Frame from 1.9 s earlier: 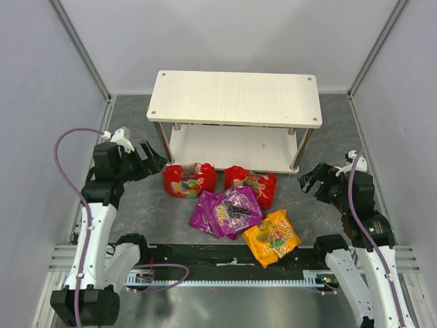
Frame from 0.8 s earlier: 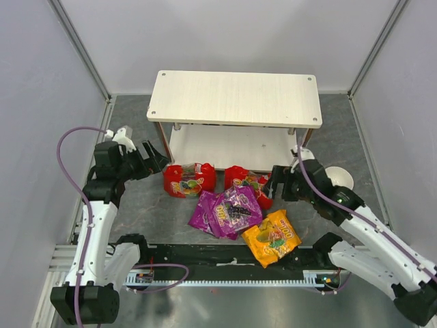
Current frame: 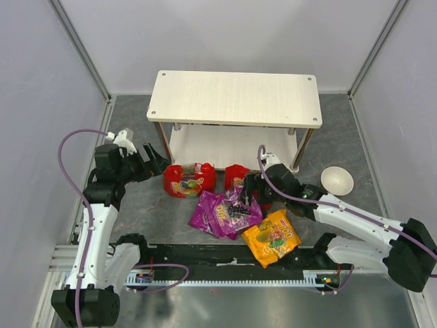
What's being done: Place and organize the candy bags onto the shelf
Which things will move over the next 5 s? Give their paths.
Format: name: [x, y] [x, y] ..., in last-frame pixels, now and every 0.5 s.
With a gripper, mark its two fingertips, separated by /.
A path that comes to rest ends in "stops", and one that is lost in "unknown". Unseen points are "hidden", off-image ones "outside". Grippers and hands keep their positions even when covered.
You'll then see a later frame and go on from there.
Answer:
purple candy bag: [234, 210] [233, 211] [235, 202] [226, 176] [213, 114] [235, 80] [234, 83] [235, 85] [234, 87] stops
robot's right gripper: [239, 197]/[259, 193] [240, 200]/[247, 198] [243, 192]/[243, 192] [238, 165]/[238, 165] [227, 106]/[227, 106] [253, 77]/[253, 77] [243, 76]/[253, 88] [287, 54]/[291, 57] [270, 60]/[270, 60] [261, 81]/[261, 81] [263, 38]/[263, 38]

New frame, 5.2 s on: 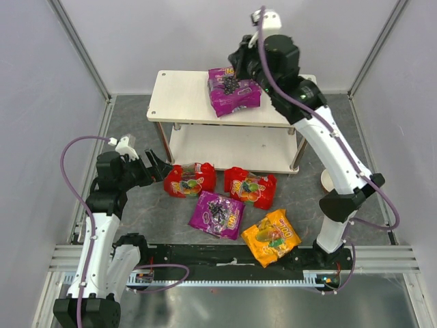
purple candy bag: [234, 90] [234, 90] [234, 90] [235, 90] [233, 89] [228, 88] [220, 87] [210, 88] [204, 89] stops
robot's right gripper: [232, 56]/[232, 56] [226, 75]/[226, 75] [253, 56]/[253, 56] [275, 73]/[275, 73] [264, 81]/[264, 81] [255, 82]/[255, 82] [242, 83]/[242, 83] [233, 84]/[233, 84] [228, 85]/[228, 85] stops

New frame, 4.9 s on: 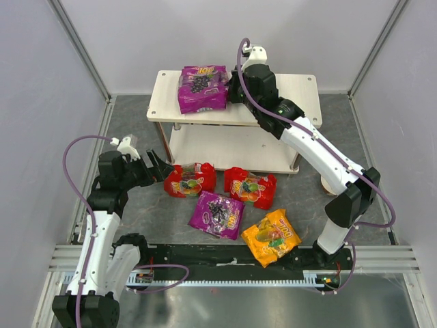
purple candy bag: [217, 215] [217, 215] [217, 215] [217, 215] [217, 215] [217, 215] [217, 215] [217, 215] [217, 215] [218, 212] [218, 206]
robot's right gripper: [226, 84]/[226, 84] [226, 84]/[226, 84] [226, 85]/[226, 85] [234, 82]/[234, 82] [261, 104]/[261, 104] [235, 190]/[235, 190] [220, 214]/[231, 200] [216, 212]/[225, 196] [218, 204]/[227, 190] [218, 205]/[221, 201] [220, 198]/[220, 198]

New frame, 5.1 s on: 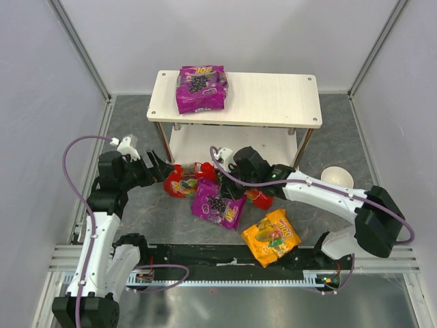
purple candy bag: [218, 204] [219, 219] [216, 226] [213, 229] [213, 229] [213, 229] [213, 229] [213, 230] [213, 228] [210, 225] [202, 226]
robot's right gripper: [219, 196]/[219, 196] [226, 212]/[226, 212] [218, 210]/[236, 209] [230, 199]/[245, 193] [221, 218]/[234, 206] [221, 212]/[233, 197] [214, 214]/[223, 198] [216, 214]/[219, 208] [218, 211]/[218, 211] [223, 200]/[223, 200] [217, 211]/[217, 211]

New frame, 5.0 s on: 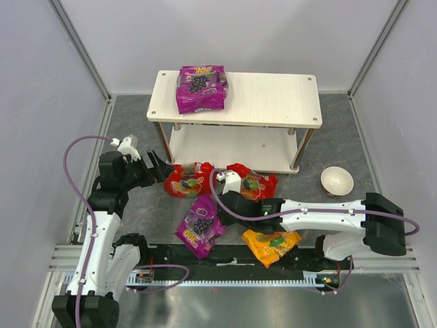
purple candy bag: [202, 226] [205, 223] [206, 227] [206, 227] [206, 227] [206, 227] [207, 227] [207, 230] [211, 228] [212, 224] [211, 222]
robot's right gripper: [217, 211]/[217, 211] [222, 215]/[222, 215] [208, 214]/[231, 207] [215, 212]/[229, 191] [209, 225]/[212, 202] [206, 216]/[207, 194] [211, 223]/[211, 204] [214, 220]/[214, 215] [220, 220]/[220, 220] [225, 207]/[225, 207] [215, 221]/[231, 217]

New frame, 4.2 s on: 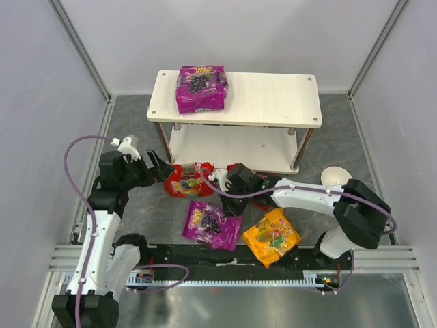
purple candy bag: [213, 225] [211, 223] [210, 222] [209, 221] [209, 221] [208, 221] [214, 205] [225, 158] [244, 103] [266, 74] [268, 74]
robot's right gripper: [224, 214]/[224, 214] [222, 215]/[224, 215] [217, 215]/[235, 211] [220, 215]/[236, 210] [213, 220]/[228, 214] [216, 219]/[220, 218] [223, 210]/[223, 210] [230, 161]/[230, 161] [256, 96]/[256, 96] [285, 66]/[285, 66] [274, 69]/[274, 69]

